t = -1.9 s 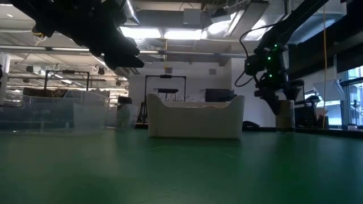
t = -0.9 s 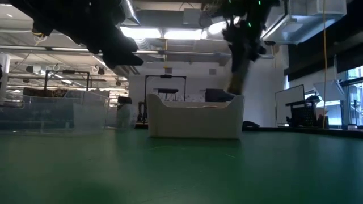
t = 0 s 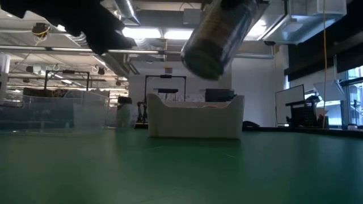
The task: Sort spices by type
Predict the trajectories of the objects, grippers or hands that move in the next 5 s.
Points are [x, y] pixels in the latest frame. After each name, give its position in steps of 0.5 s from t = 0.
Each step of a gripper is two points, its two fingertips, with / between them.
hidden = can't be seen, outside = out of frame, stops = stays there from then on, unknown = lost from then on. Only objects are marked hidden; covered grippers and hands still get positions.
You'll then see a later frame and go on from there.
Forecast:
spice jar with tan lid and dark label: [218, 33] [201, 89] [199, 99] [199, 101] [199, 101] [199, 101] [199, 101] [191, 87] [174, 58] [124, 45] [94, 55]
robot's left gripper: [132, 45]/[124, 30] [125, 42]/[114, 24] [125, 41]/[113, 23] [133, 38]/[124, 20] [179, 32]/[175, 15] [207, 37]/[208, 15] [209, 69]/[211, 54] [210, 80]/[211, 72] [194, 48]/[192, 35] [135, 31]/[133, 24] [100, 39]/[103, 36]
robot's right gripper: [222, 10]/[214, 37] [199, 70]/[199, 86] [194, 78]/[195, 93] [227, 48]/[222, 70] [262, 36]/[258, 44] [288, 62]/[281, 62] [290, 69]/[284, 67] [286, 68]/[281, 65] [284, 67]/[280, 65] [280, 65]/[277, 64] [278, 65]/[275, 63]

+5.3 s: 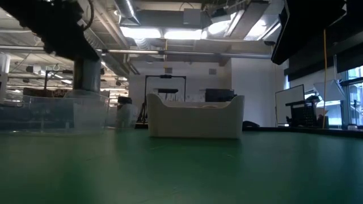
spice jar with tan lid and dark label: [87, 78] [92, 96] [92, 102] stops
robot's left gripper: [92, 62]/[99, 59] [97, 82]/[104, 78] [94, 93]/[102, 89] [97, 82]/[103, 76] [107, 43]/[110, 33] [112, 49]/[114, 38] [113, 59]/[115, 52] stops
robot's right gripper: [276, 64]/[274, 62] [275, 64]/[273, 62] [274, 63]/[273, 62] [274, 63]/[273, 62] [276, 59]/[271, 64] [307, 51]/[302, 48] [343, 47]/[343, 49] outside outside outside outside

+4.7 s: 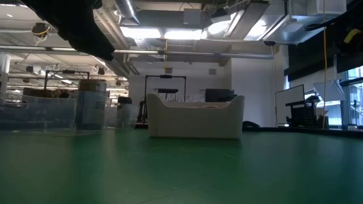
spice jar with tan lid and barcode label: hidden [353, 93] [328, 78] [287, 69] [246, 81] [206, 94] [187, 102] stops
robot's left gripper: [113, 58]/[115, 52] [113, 58]/[115, 52] [113, 58]/[115, 52] [114, 58]/[115, 51] [113, 59]/[115, 51] [117, 54]/[118, 45] [128, 57]/[128, 46] [168, 42]/[163, 23] [193, 67]/[194, 53] [194, 85]/[197, 76] [199, 78]/[202, 70]
robot's right gripper: outside outside [336, 59]/[342, 70] [289, 36]/[286, 59] [216, 38]/[216, 53] [196, 78]/[199, 84] [196, 59]/[196, 71] [251, 41]/[246, 46] [290, 79]/[286, 74] [288, 84]/[285, 76] [286, 83]/[284, 76]

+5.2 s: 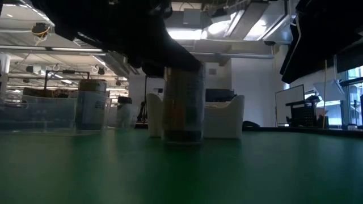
spice jar with tan lid and barcode label: [184, 101] [140, 71] [95, 41] [85, 67] [79, 92] [79, 96] [78, 101] [78, 102] stops
robot's left gripper: [196, 75]/[198, 66] [155, 27]/[152, 13] [112, 26]/[109, 16] [99, 51]/[97, 45] [95, 73]/[95, 70] [96, 80]/[95, 76] [95, 78]/[93, 76] [92, 84]/[91, 82] [95, 72]/[89, 69] [107, 38]/[102, 26] [109, 51]/[102, 43]
robot's right gripper: [286, 83]/[284, 76] [283, 82]/[282, 75] [280, 80]/[280, 73] [280, 80]/[280, 73] [278, 79]/[279, 73] [278, 79]/[279, 73] [280, 80]/[279, 74] [278, 79]/[278, 73] [279, 79]/[279, 73] [285, 73]/[283, 67] [342, 39]/[334, 42]

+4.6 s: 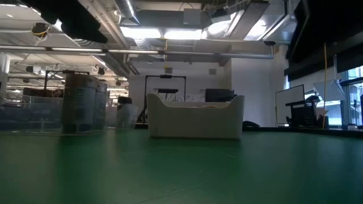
small dark spice jar: hidden hidden hidden hidden [352, 94] [274, 51] [236, 52] [214, 67] [196, 79] hidden hidden
robot's left gripper: [108, 40]/[101, 28] [109, 53]/[102, 45] [109, 53]/[103, 45] [109, 53]/[103, 45] [109, 53]/[103, 45] [109, 53]/[103, 45] [110, 52]/[104, 46] [112, 50]/[107, 46] stops
robot's right gripper: [294, 63]/[289, 60] [359, 44]/[349, 48] outside outside outside [274, 35]/[275, 39] [222, 32]/[224, 35] [206, 51]/[209, 52] [197, 82]/[200, 82] [203, 101]/[206, 98] [206, 108]/[207, 105]

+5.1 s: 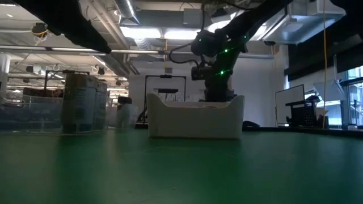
small glass jar of brown spice: hidden hidden hidden hidden hidden hidden hidden hidden hidden [252, 40] [203, 30]
robot's left gripper: [111, 51]/[108, 45] [111, 51]/[108, 46] [111, 51]/[108, 46] [112, 50]/[108, 44] [115, 46]/[112, 37] [116, 44]/[113, 34] stops
robot's right gripper: [206, 110]/[207, 107] [208, 113]/[208, 108] [206, 87]/[205, 81] [240, 39]/[234, 41] [318, 40]/[301, 42] outside outside outside outside [242, 40]/[242, 45] [184, 47]/[187, 48]

